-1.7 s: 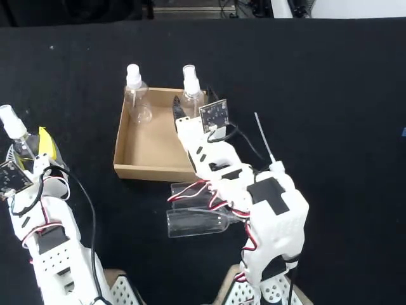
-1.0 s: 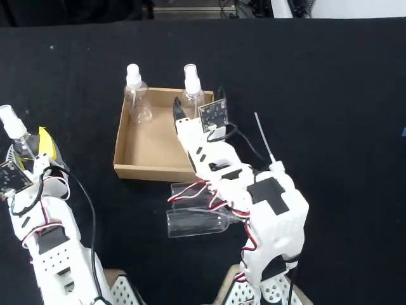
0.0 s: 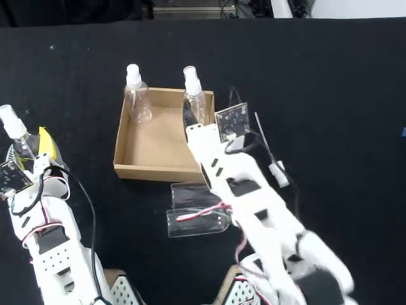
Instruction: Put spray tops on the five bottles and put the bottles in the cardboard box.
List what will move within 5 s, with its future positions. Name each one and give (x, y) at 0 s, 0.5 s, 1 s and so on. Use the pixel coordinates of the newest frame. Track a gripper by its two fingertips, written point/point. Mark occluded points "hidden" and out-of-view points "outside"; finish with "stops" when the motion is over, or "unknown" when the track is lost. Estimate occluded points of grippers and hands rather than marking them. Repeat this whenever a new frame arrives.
clear spray bottle: (23, 145) (63, 133) (103, 120) (131, 114) (140, 116) (144, 120) (141, 120) (143, 117) (145, 113) (158, 116) (159, 129)
left gripper: (15, 140)/(41, 127) (54, 126)/(82, 118) (92, 112)/(123, 109) (119, 103)/(151, 104) (129, 104)/(160, 106) (134, 107)/(163, 109) (130, 110)/(158, 109) (130, 111)/(162, 111) (131, 111)/(168, 114) (131, 112)/(172, 116) (132, 114)/(172, 117)
right gripper: (187, 99)/(233, 87) (210, 110)/(243, 101) (234, 120)/(252, 115) (248, 128)/(257, 125) (247, 130)/(256, 129) stops

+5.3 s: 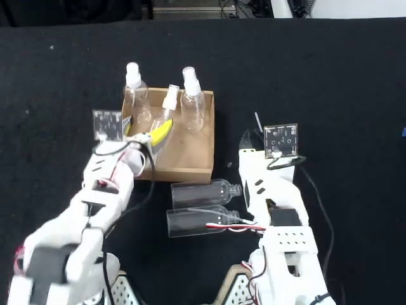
clear spray bottle: (159, 130) (159, 130) (159, 130) (159, 130) (159, 130) (156, 130) (153, 131) (152, 131) (150, 126) (137, 115) (75, 111)
left gripper: (132, 116)/(173, 119) (130, 125)/(170, 127) (134, 130)/(174, 136) (140, 129)/(179, 139) (142, 128)/(180, 139) (145, 126)/(174, 136) (145, 125)/(167, 134) (144, 124)/(165, 133) (141, 121)/(163, 128) (127, 115)/(152, 122) (69, 111)/(88, 110)

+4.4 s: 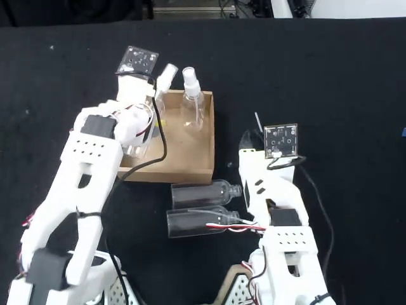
clear spray bottle: (149, 116) (88, 112) (26, 107) (2, 115) (3, 128) hidden hidden hidden hidden hidden hidden
left gripper: (139, 116)/(164, 124) (81, 112)/(100, 113) (23, 108)/(36, 101) (0, 113)/(8, 102) (0, 126)/(3, 114) (0, 147)/(0, 131) (0, 165)/(0, 143) (0, 175)/(0, 151) (0, 177)/(0, 153) stops

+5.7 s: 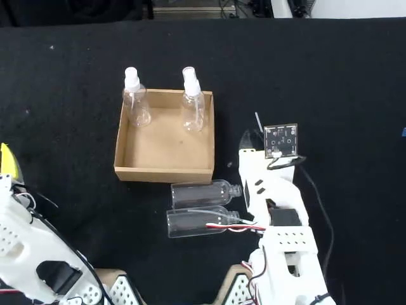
clear spray bottle: hidden hidden hidden hidden hidden hidden hidden hidden hidden (82, 113) (126, 122)
left gripper: (0, 163)/(3, 143) (0, 173)/(0, 153) (0, 170)/(0, 152) (0, 164)/(0, 146) (0, 158)/(0, 139) (0, 158)/(0, 139) (0, 158)/(0, 140) (0, 153)/(0, 136) (0, 124)/(0, 111) (70, 98)/(103, 96) (112, 107)/(147, 104)

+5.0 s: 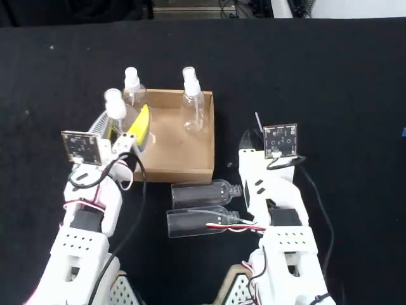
clear spray bottle: (126, 122) (134, 126) stops
left gripper: (112, 107)/(147, 104) (123, 112)/(154, 111) (124, 112)/(153, 111) (124, 111)/(153, 112) (124, 111)/(152, 112) (123, 111)/(152, 111) (121, 110)/(155, 112) (118, 104)/(156, 107) (112, 112)/(154, 116) (110, 128)/(150, 133) (114, 142)/(141, 145)

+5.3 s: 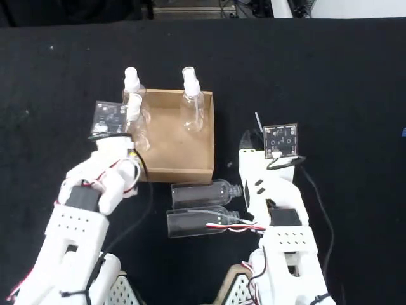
left gripper: (117, 149)/(135, 152) (126, 148)/(147, 151) (129, 146)/(145, 149) (129, 143)/(144, 147) (129, 141)/(144, 144) (129, 139)/(145, 142) (129, 138)/(145, 141) (129, 136)/(143, 139) (146, 155)/(156, 168) (167, 181)/(171, 206) (189, 206)/(186, 243)
right gripper: (247, 130)/(256, 129) (247, 130)/(256, 129) (247, 130)/(256, 129) (247, 130)/(256, 129) (247, 130)/(256, 129) (247, 130)/(256, 129) (247, 130)/(256, 129) (247, 130)/(256, 129) (266, 138)/(275, 137) (290, 147)/(299, 147) (314, 157)/(324, 157)

